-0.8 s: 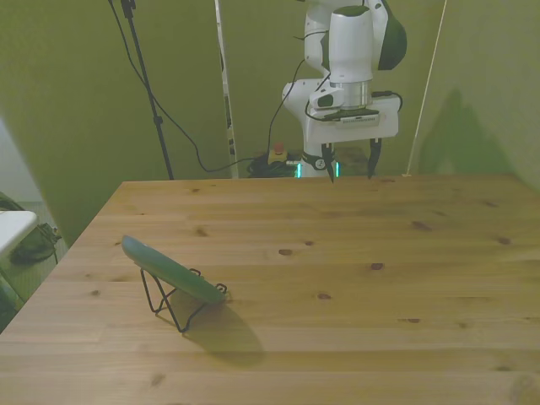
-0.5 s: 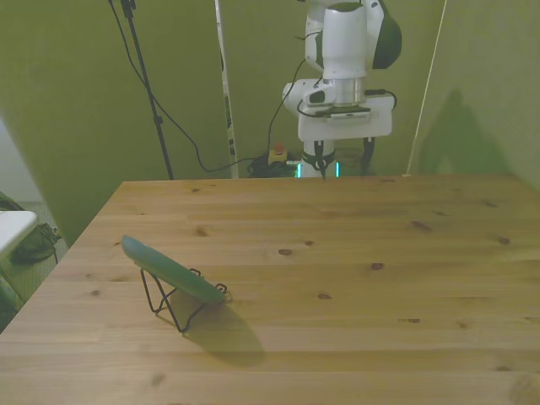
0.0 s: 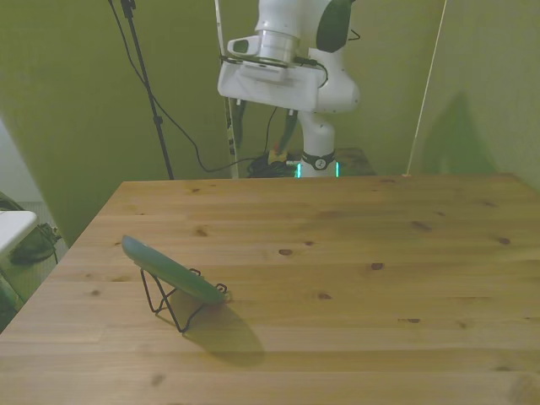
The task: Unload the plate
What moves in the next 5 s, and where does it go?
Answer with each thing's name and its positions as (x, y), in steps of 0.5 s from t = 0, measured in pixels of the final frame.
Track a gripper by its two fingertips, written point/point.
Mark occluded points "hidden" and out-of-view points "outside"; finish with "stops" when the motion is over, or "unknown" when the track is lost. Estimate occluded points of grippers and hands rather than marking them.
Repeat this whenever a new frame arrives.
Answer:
black wire plate stand: (180, 296) (180, 296) (180, 296) (180, 296) (180, 296) (180, 296) (180, 296) (180, 296) (176, 297) (174, 299) (181, 310)
gripper: (237, 146)/(274, 154) (193, 148)/(232, 157) (165, 155)/(208, 162) (107, 169)/(154, 179) (93, 195)/(147, 205) (104, 229)/(160, 234) (92, 238)/(149, 240) (77, 244)/(136, 247) (86, 259)/(139, 261) (107, 263)/(135, 264) (120, 254)/(123, 254)

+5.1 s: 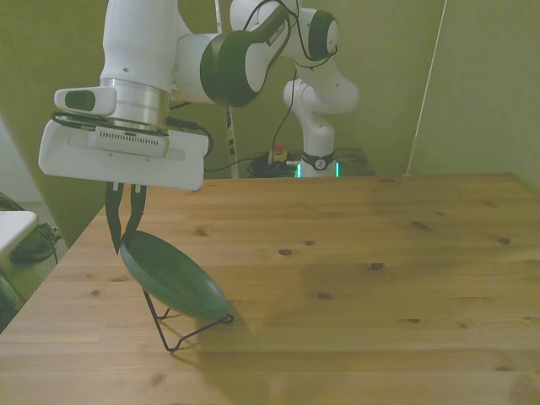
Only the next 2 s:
green plate: (175, 275) (279, 264) (350, 266) (354, 276) (350, 281)
gripper: (122, 250)/(125, 250) (206, 215)/(206, 215) (299, 254)/(299, 254) (303, 271)/(303, 271) (296, 269)/(303, 267)

